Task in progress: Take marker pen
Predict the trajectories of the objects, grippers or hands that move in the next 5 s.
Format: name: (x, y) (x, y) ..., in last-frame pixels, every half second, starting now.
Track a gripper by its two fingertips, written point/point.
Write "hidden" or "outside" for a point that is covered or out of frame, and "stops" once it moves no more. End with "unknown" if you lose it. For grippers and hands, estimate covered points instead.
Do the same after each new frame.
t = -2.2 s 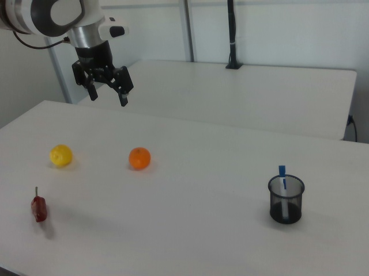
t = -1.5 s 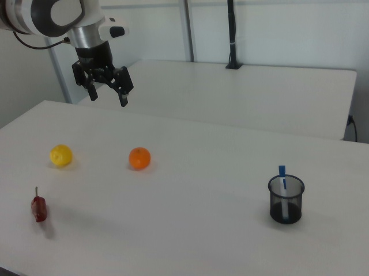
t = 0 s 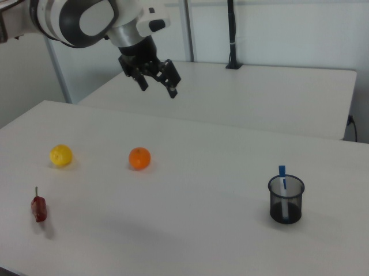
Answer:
blue and white marker pen: (284, 193) (284, 193) (284, 193) (284, 193) (284, 193) (284, 193) (284, 193) (284, 184) (285, 174) (285, 164) (256, 143)
black mesh pen holder: (286, 199) (286, 199) (286, 199) (286, 199) (286, 199) (286, 199) (286, 199) (284, 199) (281, 199) (278, 198) (277, 198)
gripper: (174, 95)/(148, 89) (213, 93)/(186, 86) (242, 110)/(216, 103) (268, 129)/(243, 122) (282, 156)/(258, 149) (289, 166)/(268, 160) (293, 170)/(274, 165) (289, 170)/(281, 168) (289, 168)/(284, 167) (293, 143)/(288, 142) (288, 97)/(283, 96)

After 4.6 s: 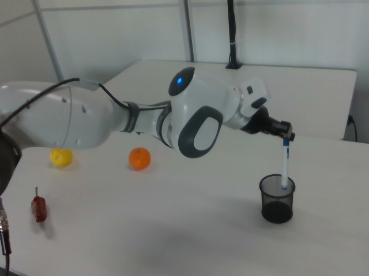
blue and white marker pen: (285, 163) (252, 140) (217, 119) (167, 138) (117, 157) (109, 169) (104, 180) (104, 182) (103, 184) (104, 186) (108, 187)
gripper: (294, 137)/(288, 136) (285, 94)/(280, 94) (229, 92)/(223, 91) (160, 118)/(155, 116) (131, 142)/(127, 140) (119, 155)/(115, 153) (121, 166)/(117, 165) (128, 173)/(124, 171) (133, 175)/(117, 168) (136, 158)/(115, 149) (127, 125)/(107, 114)

